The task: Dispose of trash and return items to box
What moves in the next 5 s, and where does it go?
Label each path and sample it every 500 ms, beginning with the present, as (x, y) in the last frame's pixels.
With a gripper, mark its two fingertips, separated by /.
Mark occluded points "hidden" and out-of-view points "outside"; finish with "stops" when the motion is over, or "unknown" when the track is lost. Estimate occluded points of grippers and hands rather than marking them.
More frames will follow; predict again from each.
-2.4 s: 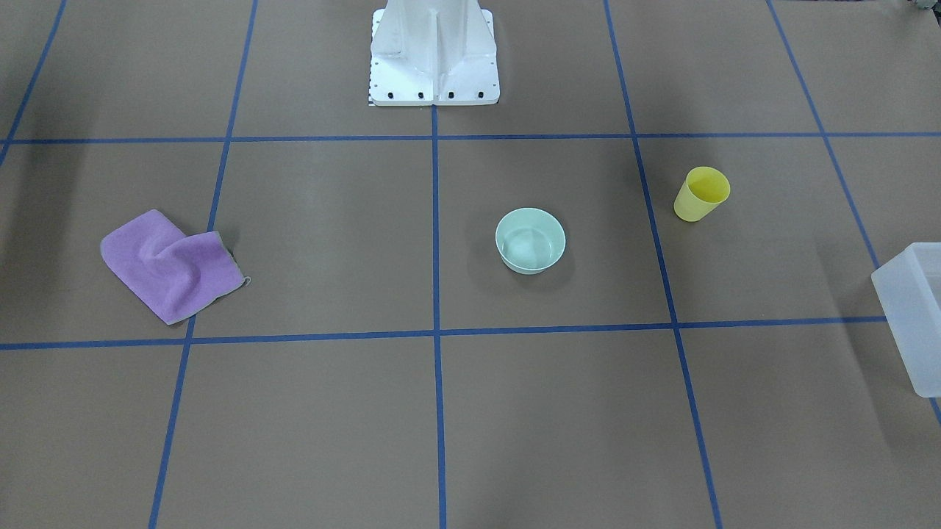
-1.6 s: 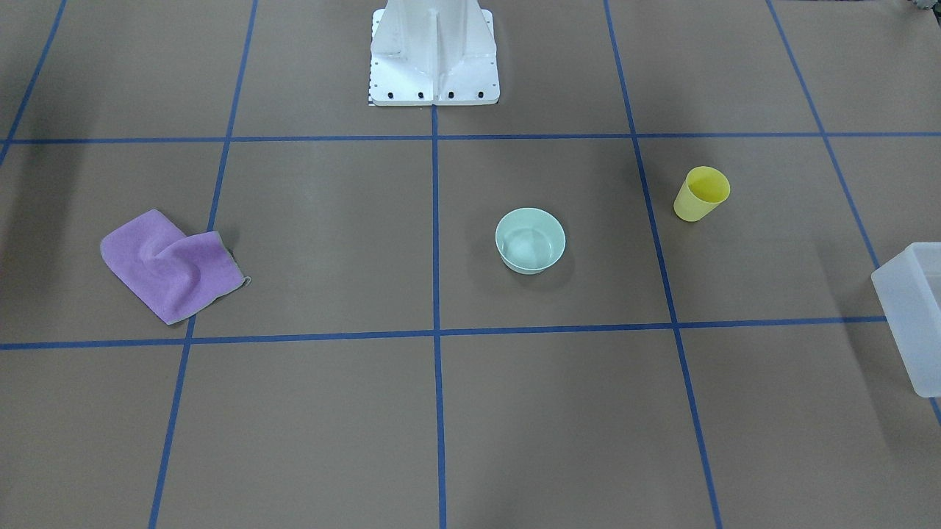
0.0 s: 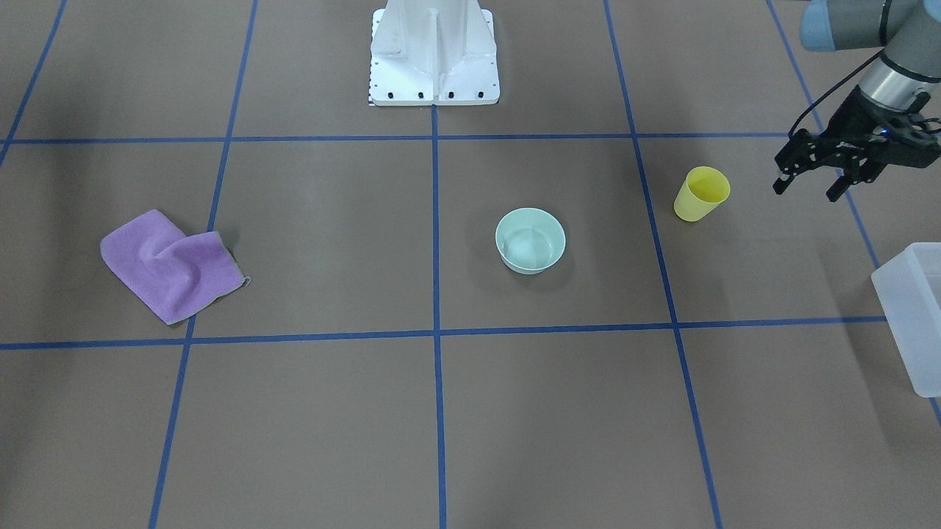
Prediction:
yellow cup: (701, 194) (700, 194) (699, 194) (714, 193) (816, 187) (925, 216) hidden hidden (938, 294) stops
robot's left gripper: (817, 199)/(770, 192) (751, 199)/(707, 194) (717, 201)/(699, 199) (708, 197)/(706, 197) (812, 192)/(810, 191) outside outside outside outside outside outside

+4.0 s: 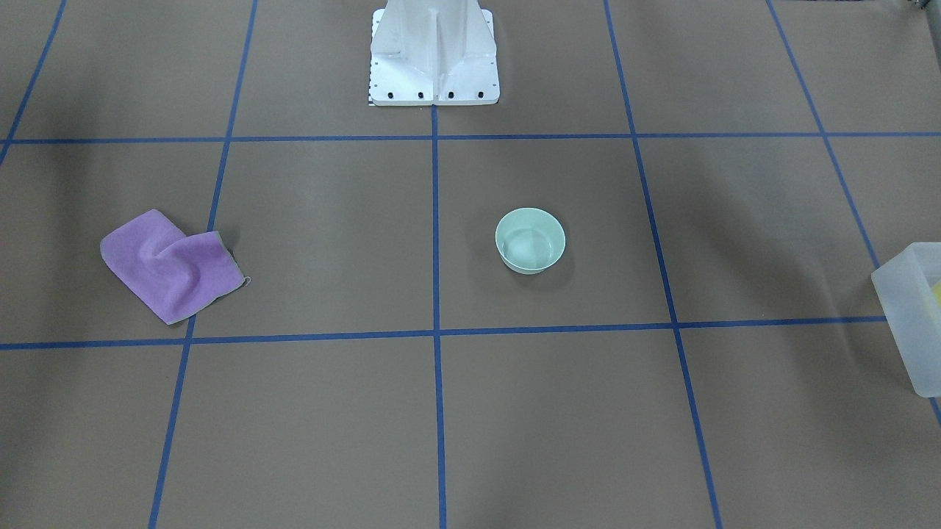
mint green bowl: (529, 241) (529, 241) (529, 241) (529, 241) (529, 241) (527, 239) (521, 235) (590, 236) (684, 239) hidden hidden
robot's left gripper: outside outside outside (804, 215)/(749, 215) (628, 219)/(577, 220) (587, 221)/(541, 221) (548, 238)/(537, 238) (559, 239)/(558, 239) (689, 248)/(687, 247) (908, 258)/(906, 258) outside

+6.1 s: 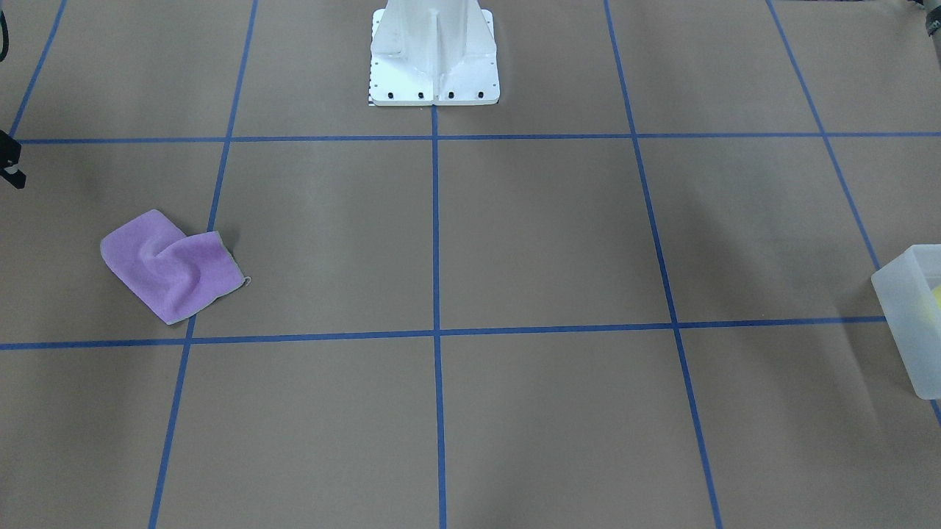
purple cloth: (172, 266) (172, 266) (172, 266) (172, 266) (172, 266) (172, 266) (172, 266) (173, 266) (173, 266) (154, 262) (129, 256)
robot's right gripper: outside outside outside outside (19, 219)/outside (117, 256)/(45, 254) (147, 298)/(93, 295) (140, 292)/(97, 287) (150, 288)/(113, 284) (133, 284)/(123, 283) (111, 277)/(109, 276)

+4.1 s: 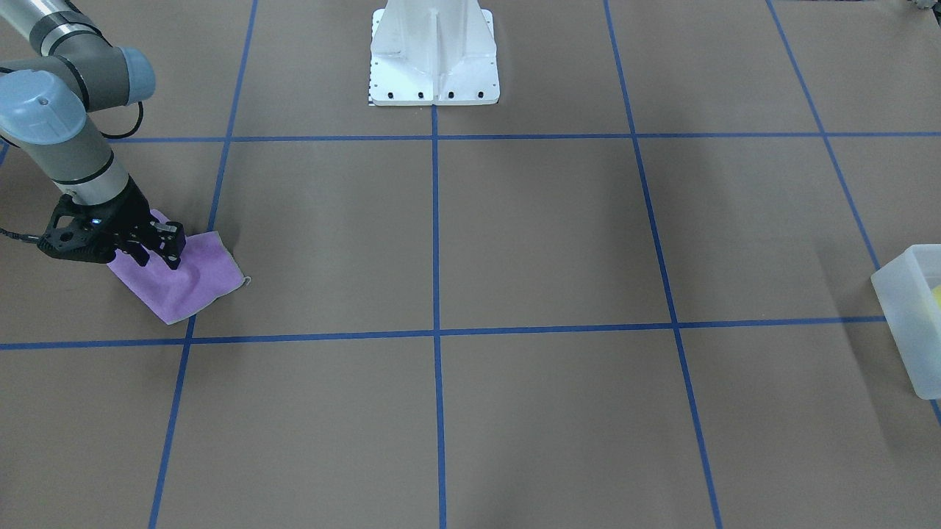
purple cloth: (174, 266) (148, 260) (123, 254) (109, 251) hidden hidden hidden hidden hidden hidden hidden
robot's right gripper: (148, 288)/(114, 284) (131, 282)/(127, 282) (95, 273)/(93, 272) outside outside outside outside outside outside outside outside

